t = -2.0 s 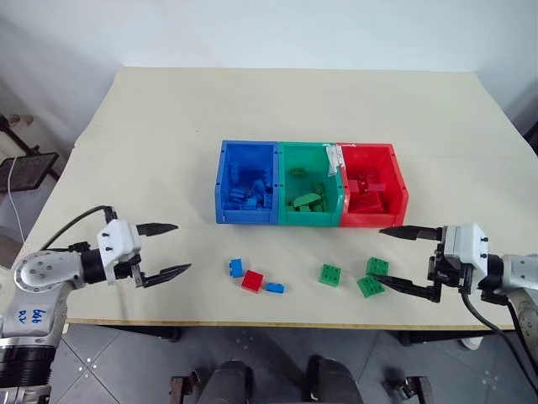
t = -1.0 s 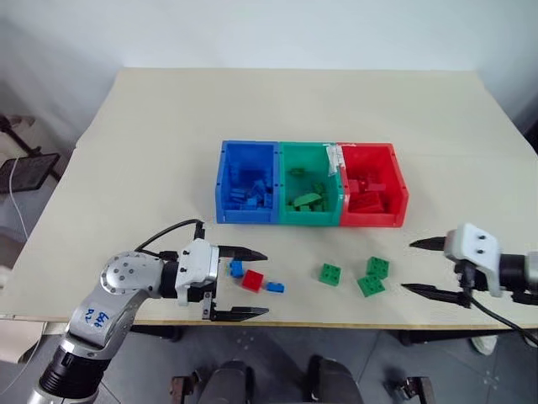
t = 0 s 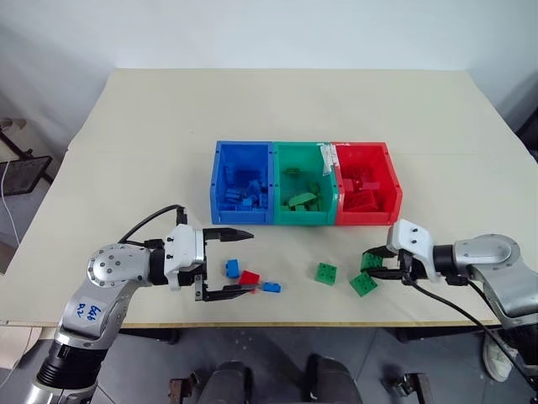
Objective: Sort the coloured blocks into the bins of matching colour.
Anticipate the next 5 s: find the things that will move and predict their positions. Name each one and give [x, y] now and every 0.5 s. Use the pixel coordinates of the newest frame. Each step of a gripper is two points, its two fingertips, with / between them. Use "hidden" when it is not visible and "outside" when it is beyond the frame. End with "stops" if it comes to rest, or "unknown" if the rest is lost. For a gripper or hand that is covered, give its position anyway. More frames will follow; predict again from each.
green square block: [372, 263] [334, 224] [289, 176] [290, 181] [296, 181] [293, 181] [292, 179] [300, 176] stops
green square block: [363, 284] [363, 284] [363, 284] [363, 284] [367, 285] [363, 272] [342, 231] [313, 197] [301, 188] stops
left gripper: [255, 236]/[259, 285] [233, 231]/[243, 277] [208, 227]/[222, 268] [255, 226]/[262, 271] [266, 236]/[267, 283] [239, 234]/[244, 279] [225, 223]/[233, 266] [215, 220]/[228, 263] [256, 231]/[262, 279] [252, 236]/[257, 281] [241, 247]/[245, 295]
right gripper: [362, 253]/[361, 270] [339, 208]/[331, 232] [312, 151]/[294, 186] [430, 231]/[409, 267] [387, 260]/[382, 300] [357, 260]/[355, 287] [349, 219]/[341, 244] [342, 185]/[328, 218] [386, 234]/[375, 272] [358, 239]/[351, 278] [327, 259]/[324, 282]

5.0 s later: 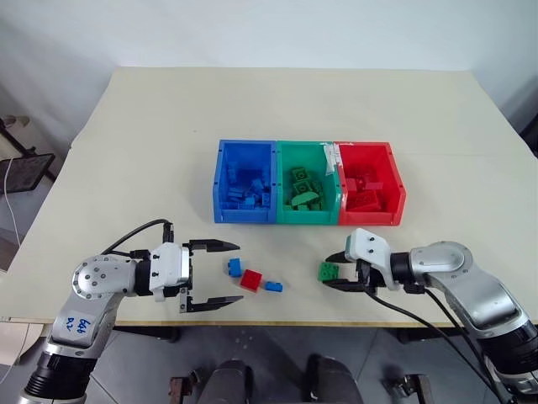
green square block: [329, 272] [315, 186] [307, 183] [308, 184] [312, 184] [312, 184] [316, 184] [315, 184] [312, 184] stops
narrow blue block: [273, 286] [271, 288] [271, 288] [272, 287] [275, 287] [275, 287] [284, 269] [288, 209] [266, 160] [262, 172] [258, 183]
left gripper: [240, 247]/[244, 296] [212, 240]/[224, 282] [197, 232]/[211, 272] [209, 234]/[218, 278] [242, 258]/[240, 304] [275, 268]/[278, 301] [285, 262]/[287, 273] [289, 204]/[291, 215] [255, 163]/[261, 175] [214, 194]/[220, 221] [180, 225]/[185, 265]
right gripper: [324, 260]/[322, 282] [319, 179]/[308, 198] [329, 168]/[315, 198] [367, 233]/[362, 278] [391, 259]/[387, 308] [388, 265]/[383, 316] [379, 265]/[372, 316] [378, 239]/[360, 284] [379, 217]/[355, 259] [361, 227]/[347, 272] [345, 237]/[340, 285]

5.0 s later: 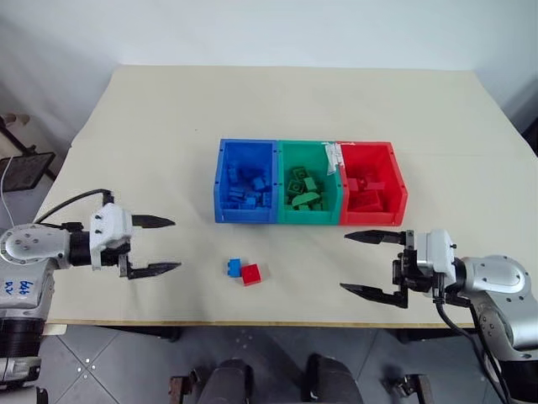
red square block: [250, 274] [248, 275] [250, 273] [298, 246] [374, 175] [369, 175] [366, 175] stops
chunky blue block: [235, 268] [232, 269] [234, 269] [243, 269] [247, 269] hidden hidden [238, 271] [238, 271] [242, 264] [256, 226]
left gripper: [176, 223]/[182, 263] [235, 250]/[238, 290] [250, 259]/[254, 287] [299, 236]/[303, 257] [382, 165]/[392, 182] [366, 163]/[379, 190] [287, 201]/[295, 236] [207, 240]/[212, 281] [231, 253]/[234, 292] [251, 255]/[253, 280] [254, 218]/[266, 240]
right gripper: [344, 237]/[340, 284] [360, 246]/[353, 292] [367, 252]/[358, 299] [392, 249]/[372, 291] [450, 231]/[403, 254] [425, 235]/[382, 261] [384, 238]/[360, 274] [344, 242]/[338, 288] [342, 248]/[337, 293] [346, 252]/[337, 296] [366, 237]/[346, 277]

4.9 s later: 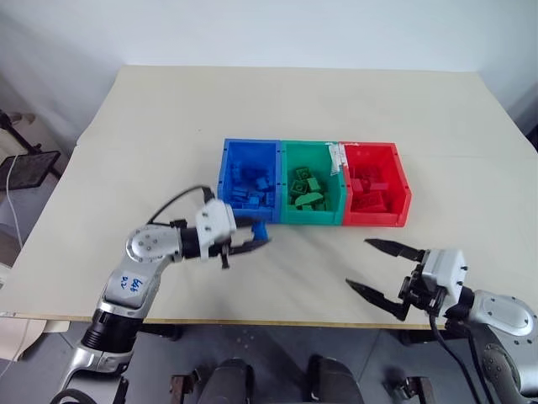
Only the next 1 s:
green square block: [303, 174] [297, 173] [292, 173]
green square block: [299, 188] [293, 187] [288, 187]
green square block: [314, 184] [308, 184] [303, 183]
red square block: [365, 177] [359, 175] [353, 174]
chunky blue block: [259, 231] [247, 205] [235, 180]
left gripper: [260, 221]/[271, 241] [233, 207]/[246, 236] [206, 194]/[221, 231]
right gripper: [364, 240]/[345, 279] [374, 226]/[352, 266] [384, 213]/[359, 252]

